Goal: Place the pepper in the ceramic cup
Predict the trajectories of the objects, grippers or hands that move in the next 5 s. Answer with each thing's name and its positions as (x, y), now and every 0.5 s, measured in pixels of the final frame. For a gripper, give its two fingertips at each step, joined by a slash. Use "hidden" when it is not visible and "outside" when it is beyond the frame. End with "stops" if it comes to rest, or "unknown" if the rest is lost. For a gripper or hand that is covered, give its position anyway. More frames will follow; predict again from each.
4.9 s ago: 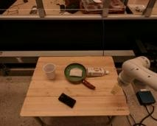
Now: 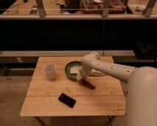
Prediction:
red pepper: (89, 85) (89, 85) (89, 85) (89, 85) (89, 85) (89, 85) (87, 81) (86, 77) (84, 73) (83, 69) (81, 65)
green bowl: (76, 71) (76, 71) (75, 71) (75, 71) (75, 71) (75, 71) (75, 70) (74, 70) (74, 69) (73, 69) (73, 68)
robot's right gripper: (77, 79)/(85, 74) (80, 82)/(90, 75) (81, 84)/(91, 76) (81, 86)/(90, 78) (80, 83)/(88, 76) (80, 87)/(89, 78) (82, 86)/(88, 80) (85, 83)/(86, 83) (83, 83)/(84, 82) (80, 78)/(83, 77) (79, 65)/(81, 65)

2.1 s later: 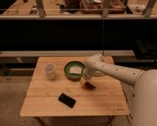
red pepper: (89, 85) (89, 85) (87, 81) (86, 76) (84, 72) (83, 68) (81, 64) (70, 62) (60, 61) (54, 61) (50, 62)
green bowl: (75, 71) (75, 71) (75, 70) (74, 70) (74, 69) (73, 69) stops
robot's right gripper: (80, 84)/(89, 76) (80, 87)/(90, 78) (82, 86)/(88, 81) (85, 83)/(86, 83) (80, 82)/(83, 81) (80, 76)/(82, 76) (78, 62)/(80, 62) (66, 59)/(68, 59) (58, 59)/(60, 58) (50, 60)/(52, 59) (47, 60)/(49, 59)

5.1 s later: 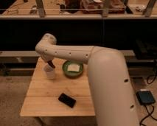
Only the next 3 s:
red pepper: (50, 62) (51, 61) (47, 61) (47, 60) (46, 59) stops
robot's right gripper: (48, 59)/(50, 58) (48, 57)/(49, 57) (44, 57)/(46, 57) (46, 54)/(47, 54) (43, 54)/(44, 53) (40, 56)/(46, 55) (37, 57)/(48, 54)

